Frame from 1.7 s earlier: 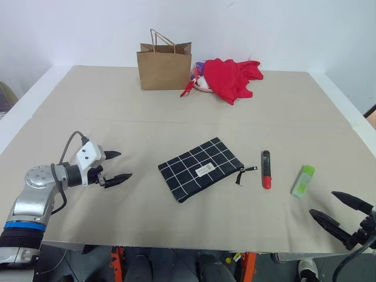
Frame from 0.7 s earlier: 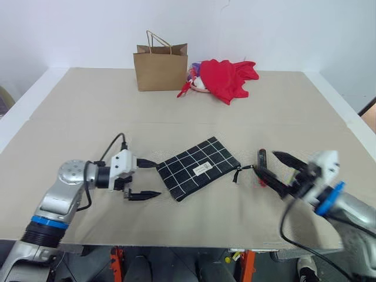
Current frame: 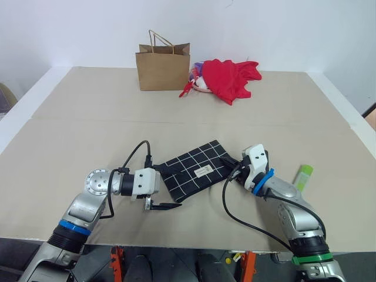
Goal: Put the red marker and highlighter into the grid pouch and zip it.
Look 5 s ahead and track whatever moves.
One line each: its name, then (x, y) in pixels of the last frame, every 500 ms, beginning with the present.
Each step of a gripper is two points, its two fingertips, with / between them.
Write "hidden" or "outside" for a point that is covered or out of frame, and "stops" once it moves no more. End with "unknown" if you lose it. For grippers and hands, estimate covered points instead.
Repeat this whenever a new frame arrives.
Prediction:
black grid pouch: (198, 170) (197, 170) (197, 169) (197, 166) (200, 161) (204, 158) (206, 157) stops
left gripper: (180, 172)/(182, 204) (189, 169)/(188, 200) (197, 166)/(194, 196) (198, 171)/(197, 185) (197, 172)/(197, 175) (194, 167)/(194, 169) (192, 161)/(192, 164) stops
right gripper: (222, 156)/(220, 157) (221, 155)/(219, 157) (221, 155)/(219, 156) (222, 155)/(219, 156) (228, 152)/(222, 156) (243, 145)/(229, 156) (245, 147)/(226, 171) (250, 149)/(231, 176) (251, 149)/(232, 176) (255, 153)/(236, 177) (263, 157)/(243, 177)

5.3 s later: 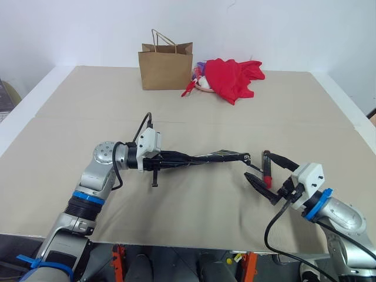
black grid pouch: (208, 158) (207, 158) (208, 158) (212, 159) (214, 157) (214, 155) (214, 153) stops
left gripper: (193, 158)/(193, 162) (193, 159)/(193, 162) (194, 158)/(194, 161) (196, 156)/(196, 160) (198, 155)/(198, 159) (199, 152)/(199, 157) (199, 151)/(199, 155) stops
right gripper: (266, 153)/(244, 173) (255, 157)/(246, 167) (245, 160)/(243, 162) (231, 158)/(229, 161) (214, 152)/(212, 155) (197, 149)/(195, 152) (188, 147)/(186, 151) (200, 142)/(193, 148) (263, 128)/(240, 145) (281, 164)/(254, 167) (283, 175)/(255, 175)

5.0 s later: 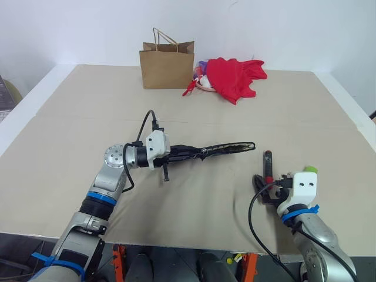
black grid pouch: (213, 151) (213, 151) (213, 151) (213, 155) (214, 162) stops
red and black marker: (267, 170) (264, 167) (263, 159) (260, 155) (258, 163) (259, 167) (254, 170) (240, 168) (225, 166) (217, 163) (216, 162)
left gripper: (199, 149)/(199, 153) (199, 148)/(199, 152) (198, 148)/(198, 153) (198, 154)/(198, 158) (198, 161)/(198, 165) (199, 162)/(199, 166) (200, 162)/(200, 166) (202, 162)/(202, 166) (205, 163)/(205, 167) (204, 163)/(204, 166) (200, 162)/(200, 165)
right gripper: (283, 175)/(255, 175) (271, 172)/(256, 172) (271, 163)/(262, 166) (268, 153)/(265, 164) (266, 159)/(265, 171) (267, 163)/(266, 175) (261, 166)/(260, 178) (246, 162)/(245, 177) (230, 159)/(229, 175) (266, 149)/(255, 166) (319, 159)/(291, 162)

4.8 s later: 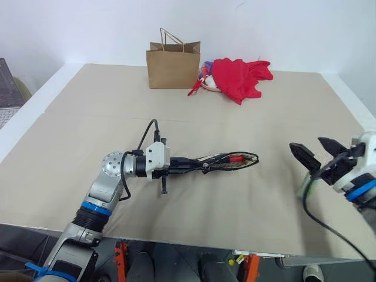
green highlighter: (310, 185) (310, 185) (300, 175) (255, 149) (251, 160) (246, 166) (228, 163) (215, 165) (216, 166) (216, 166) hidden
right gripper: (318, 138)/(290, 144) (320, 191)/(293, 190) (308, 181)/(293, 183) (269, 147)/(263, 163) (265, 157)/(261, 172) (259, 162)/(255, 176) (244, 153)/(244, 176) (229, 149)/(231, 182) (218, 157)/(218, 179) (230, 168)/(230, 171) (264, 167)/(264, 170)

